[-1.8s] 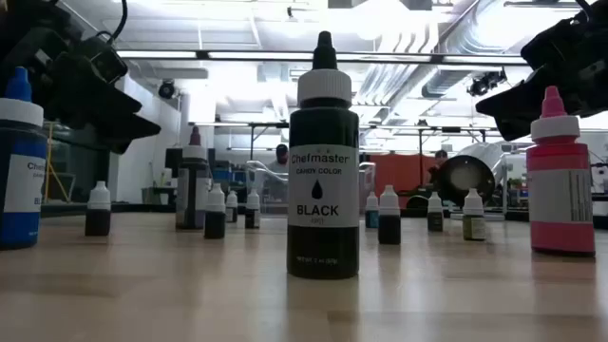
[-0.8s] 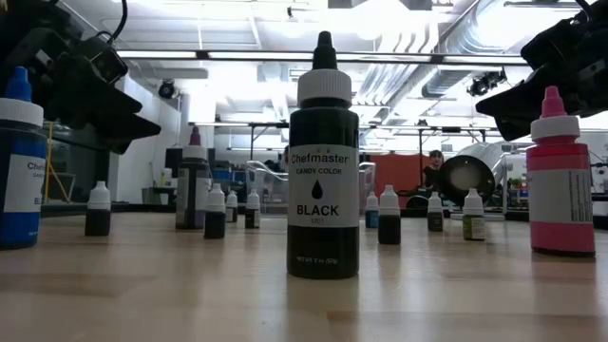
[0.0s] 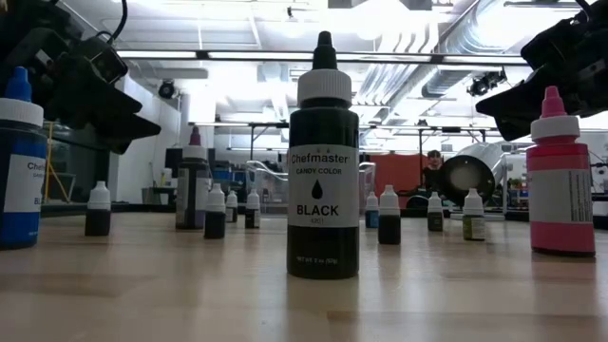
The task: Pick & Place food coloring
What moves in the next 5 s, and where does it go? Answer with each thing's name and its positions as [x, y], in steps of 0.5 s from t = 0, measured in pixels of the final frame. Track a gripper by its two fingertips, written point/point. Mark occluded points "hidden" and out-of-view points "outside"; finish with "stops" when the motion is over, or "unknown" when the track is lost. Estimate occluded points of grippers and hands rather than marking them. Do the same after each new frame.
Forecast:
right gripper: [477, 106]/[476, 108] [477, 106]/[476, 108] [477, 106]/[476, 108] [477, 106]/[476, 108] [471, 89]/[470, 91] [469, 59]/[468, 61] [464, 42]/[462, 44] [466, 52]/[463, 52] [457, 77]/[453, 76] [437, 104]/[433, 103] [441, 153]/[432, 154]

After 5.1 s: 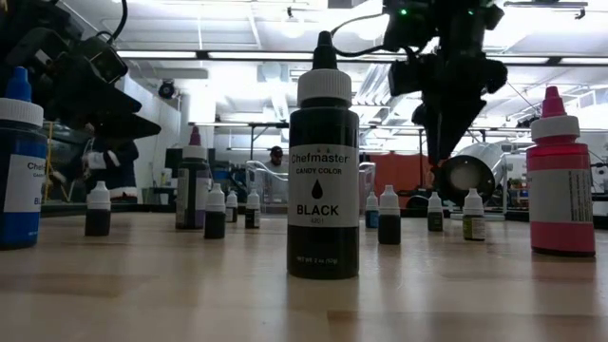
small green food coloring bottle: [435, 212] [435, 212] [435, 212] [435, 212] [435, 212] [435, 212] [435, 212] [435, 212] [434, 211] [429, 195] [405, 133]
right gripper: [443, 164]/[432, 165] [444, 193]/[431, 193] [444, 197]/[430, 197] [443, 201]/[429, 200] [441, 202]/[427, 201] [440, 203]/[428, 202] [440, 203]/[432, 202] [439, 203]/[433, 202] [437, 202]/[433, 201] [431, 188]/[427, 187] [408, 126]/[405, 125]

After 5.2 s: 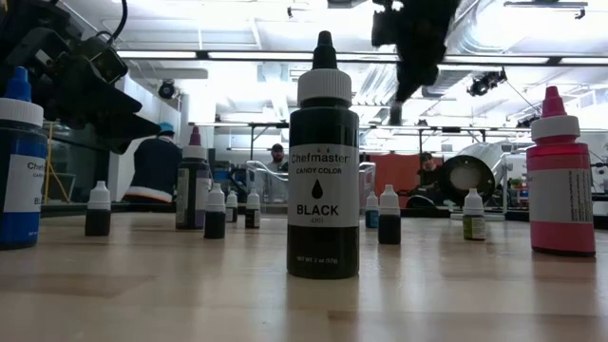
small green food coloring bottle: [396, 107] [360, 99] hidden hidden hidden hidden hidden hidden hidden hidden hidden
right gripper: [399, 101]/[396, 100] [358, 100]/[354, 99] [332, 123]/[329, 123] [334, 153]/[331, 152] [335, 182]/[333, 181] [337, 195]/[332, 194] [339, 197]/[331, 196] [340, 197]/[330, 196] [339, 189]/[329, 188] [355, 139]/[343, 139] [374, 137]/[362, 138]

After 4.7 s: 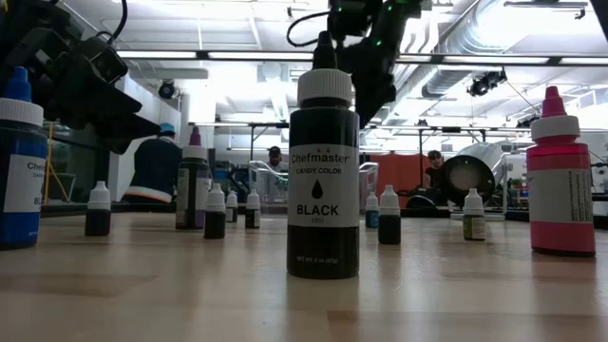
right gripper: [362, 128]/[350, 128] [382, 142]/[370, 144] [388, 167]/[376, 168] [385, 193]/[373, 192] [379, 200]/[367, 199] [377, 200]/[366, 199] [377, 200]/[367, 199] [375, 207]/[369, 205] [374, 206]/[370, 204] [373, 200]/[369, 199] [354, 137]/[350, 136]

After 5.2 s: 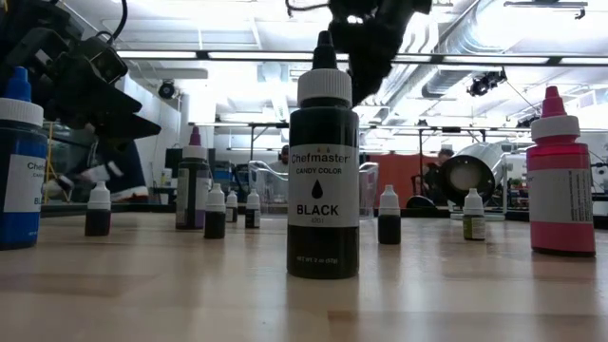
right gripper: [346, 112]/[342, 111] [324, 122]/[320, 121] [323, 169]/[320, 168] [327, 181]/[324, 180] [330, 193]/[327, 192] [333, 200]/[330, 199] [334, 199]/[327, 198] [335, 197]/[325, 196] [328, 160]/[318, 160] [322, 119]/[311, 119] [320, 102]/[309, 103]

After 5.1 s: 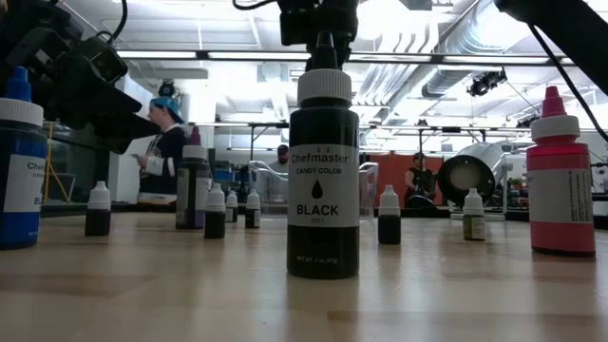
right gripper: [320, 99]/[309, 100] [325, 91]/[312, 93] [325, 115]/[312, 116] [329, 148]/[318, 148] [332, 167]/[321, 166] [332, 167]/[321, 166] [331, 174]/[322, 173] stops

